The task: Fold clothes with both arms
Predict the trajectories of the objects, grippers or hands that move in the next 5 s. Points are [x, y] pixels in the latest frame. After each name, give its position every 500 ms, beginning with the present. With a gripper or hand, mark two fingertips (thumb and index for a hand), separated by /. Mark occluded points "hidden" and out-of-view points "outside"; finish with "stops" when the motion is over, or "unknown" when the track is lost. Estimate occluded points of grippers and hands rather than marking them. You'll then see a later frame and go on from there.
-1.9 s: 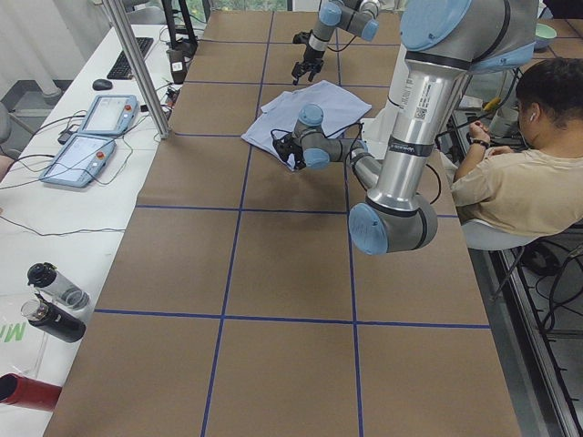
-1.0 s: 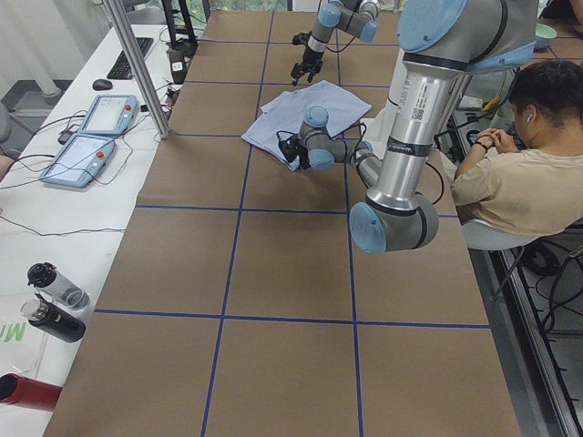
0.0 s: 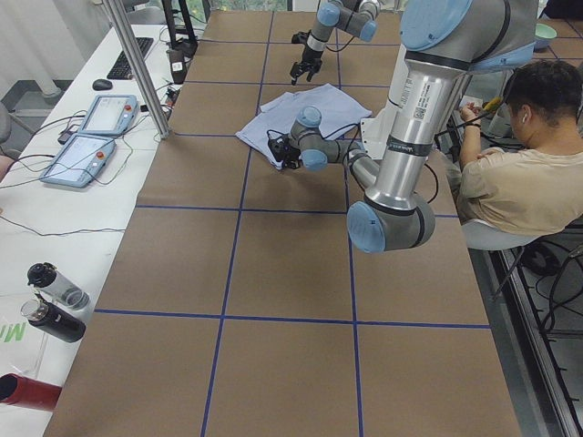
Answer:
light blue shirt: [302, 122] [290, 132] [282, 136] [273, 139] stops
hand on the left: [475, 110]/[469, 105] [476, 113]/[470, 108] [475, 115]/[469, 109] [474, 116]/[468, 110] [474, 116]/[467, 111] [474, 115]/[467, 109] [474, 117]/[467, 112] [474, 118]/[467, 114] [474, 119]/[468, 114] stops
robot's left gripper: [275, 165]/[275, 165] [228, 159]/[228, 159] [204, 156]/[204, 154] [215, 156]/[215, 142] [222, 160]/[221, 145] [223, 160]/[222, 146] [223, 161]/[222, 146] [223, 161]/[222, 146] [223, 160]/[222, 146] [236, 157]/[233, 142] [288, 153]/[281, 139]
robot's right gripper: [293, 85]/[307, 82] [291, 83]/[305, 80] [292, 84]/[306, 81] [304, 100]/[318, 96] [311, 115]/[325, 111] [316, 119]/[329, 114] [320, 121]/[333, 116] [324, 122]/[331, 119] [328, 120]/[328, 120] [329, 117]/[329, 117] [334, 114]/[334, 114]

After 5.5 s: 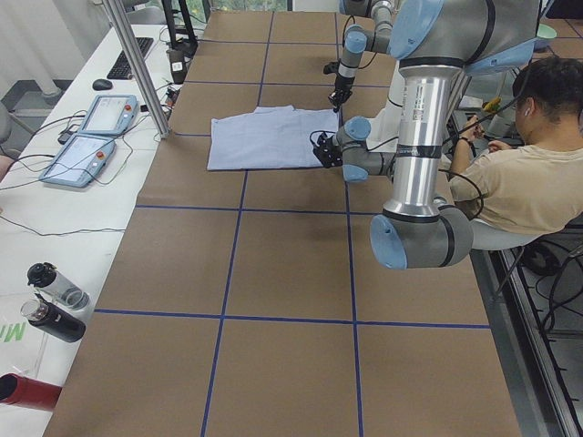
light blue shirt: [273, 139] [273, 139] [273, 139] [274, 139] [275, 138] [278, 137] [282, 137] [280, 137] [277, 137] [271, 137] [258, 138]
hand on the left: [479, 125]/[475, 117] [485, 134]/[480, 126] [490, 143]/[486, 136] [494, 143]/[490, 134] [497, 141]/[494, 129] [498, 139]/[495, 127] [499, 138]/[495, 126] [504, 132]/[502, 118] [509, 125]/[508, 110] [513, 121]/[513, 105] [516, 119]/[517, 102]
hand on the right: [491, 149]/[488, 143] [490, 150]/[486, 143] [489, 151]/[484, 143] [493, 147]/[489, 136] [497, 142]/[494, 128] [498, 139]/[496, 122] [499, 136]/[498, 117] [505, 131]/[505, 111] [511, 126]/[512, 105] [516, 122]/[518, 101] [519, 120]/[521, 99]
robot's left gripper: [332, 162]/[323, 152] [344, 165]/[336, 156] [343, 165]/[335, 157] [342, 166]/[336, 158] [343, 162]/[340, 159] [342, 156]/[342, 156] [351, 141]/[350, 141] [353, 120]/[353, 120] [321, 114]/[321, 114] [285, 120]/[285, 120] [246, 135]/[246, 135]
robot's right gripper: [336, 113]/[336, 113] [336, 112]/[336, 112] [336, 112]/[336, 112] [336, 112]/[336, 112] [336, 111]/[336, 111] [336, 111]/[336, 111] [342, 104]/[342, 104] [342, 90]/[342, 90] [317, 85]/[317, 85] [286, 86]/[286, 86] [250, 101]/[250, 101]

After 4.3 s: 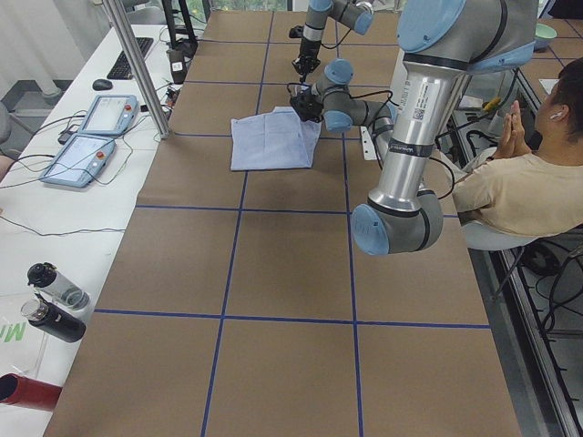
light blue shirt: [276, 137] [264, 138] [254, 138] [248, 138] [245, 138] stops
hand on the left: [512, 122]/[512, 106] [515, 120]/[515, 103] [514, 119]/[514, 103] [507, 123]/[504, 105] [527, 119]/[525, 101] [536, 119]/[536, 102] [543, 121]/[545, 103] [545, 121]/[548, 103] [544, 120]/[546, 102] [544, 119]/[545, 101] outside
hand on the right: [515, 123]/[516, 102] [518, 121]/[519, 100] [517, 121]/[517, 100] [509, 125]/[506, 104] [531, 120]/[529, 100] [540, 121]/[541, 101] [548, 122]/[551, 103] [550, 122]/[554, 103] [550, 122]/[552, 101] [549, 121]/[550, 100] outside
robot's left gripper: [302, 117]/[302, 117] [262, 128]/[262, 128] [234, 140]/[234, 140] [225, 144]/[225, 144] [219, 152]/[219, 152] [214, 157]/[214, 157] [214, 163]/[210, 156] [207, 168]/[203, 157] [224, 178]/[223, 166] [232, 212]/[236, 200] [228, 246]/[238, 233]
robot's right gripper: [303, 84]/[303, 84] [264, 95]/[264, 95] [243, 102]/[243, 102] [236, 109]/[237, 109] [233, 114]/[233, 114] [230, 117]/[230, 117] [227, 118]/[231, 117] [213, 107]/[227, 104] [220, 80]/[235, 76] [241, 57]/[250, 51] [265, 35]/[267, 28]

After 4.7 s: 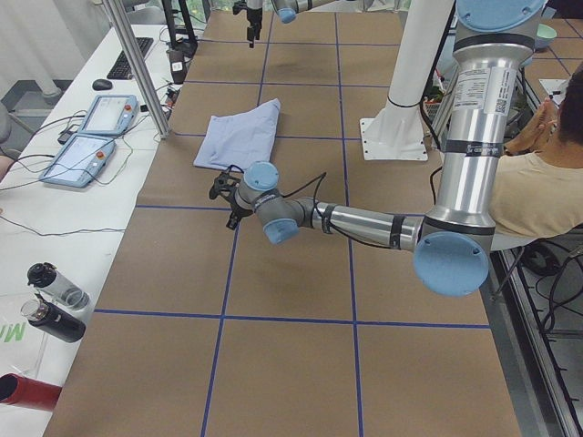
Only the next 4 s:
robot's left gripper: [231, 223]/[237, 212] [230, 261]/[241, 247] [242, 289]/[259, 265] [250, 296]/[266, 271] [245, 283]/[263, 259] [248, 275]/[266, 251] stops
robot's right gripper: [251, 51]/[257, 44] [274, 28]/[274, 21] [287, 22]/[287, 17] [288, 22]/[287, 16] [286, 17]/[285, 14] [284, 13]/[283, 7] [286, 14]/[285, 9] [289, 18]/[288, 12] [289, 22]/[287, 14]

